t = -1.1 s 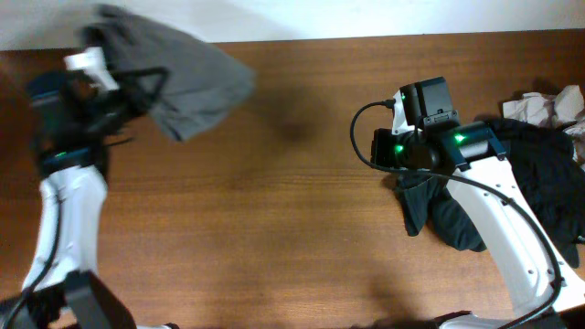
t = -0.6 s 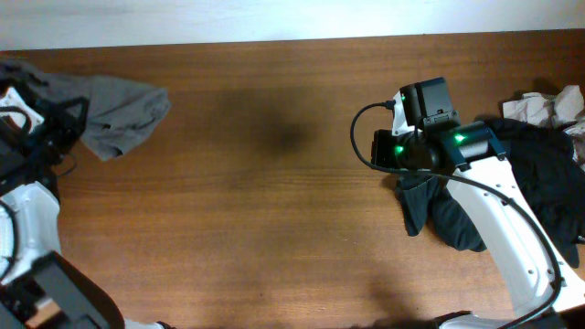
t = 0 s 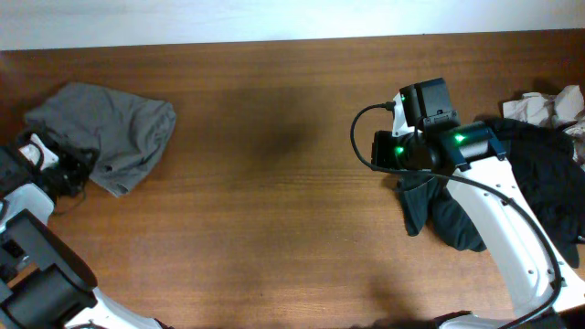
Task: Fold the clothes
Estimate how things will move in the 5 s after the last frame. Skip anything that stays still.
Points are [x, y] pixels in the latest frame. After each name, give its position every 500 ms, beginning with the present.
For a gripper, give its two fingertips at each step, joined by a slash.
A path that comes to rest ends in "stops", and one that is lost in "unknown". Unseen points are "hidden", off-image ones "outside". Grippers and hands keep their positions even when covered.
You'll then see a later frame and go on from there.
folded gray garment: [107, 133] [95, 152] [90, 154] [94, 159] stops
robot's left gripper: [97, 156]/[98, 154] [85, 184]/[86, 181] [88, 185]/[88, 182] [98, 215]/[99, 176] [58, 200]/[57, 157] [82, 122]/[98, 116] [134, 142]/[134, 142] [223, 113]/[247, 127] [192, 119]/[244, 146] stops
robot's right gripper: [378, 155]/[378, 155] [379, 154]/[379, 154] [379, 154]/[380, 154] [380, 154]/[380, 154] [380, 154]/[380, 154] [381, 150]/[382, 150] [387, 161]/[388, 161] [404, 149]/[458, 141] [415, 160]/[473, 149] [413, 165]/[471, 153] [466, 179]/[533, 182]

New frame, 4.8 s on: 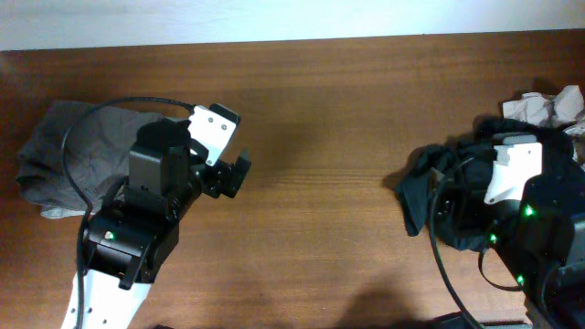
robot's left gripper: [191, 122]/[243, 150] [191, 123]/[243, 150] [191, 123]/[243, 150] [191, 123]/[243, 150] [191, 123]/[243, 150] [180, 127]/[234, 153] [148, 159]/[206, 171] [154, 202]/[208, 209] [160, 207]/[212, 214] stops
robot's right gripper: [435, 171]/[497, 166] [461, 211]/[521, 219] [426, 218]/[474, 223] [417, 216]/[463, 220] stops

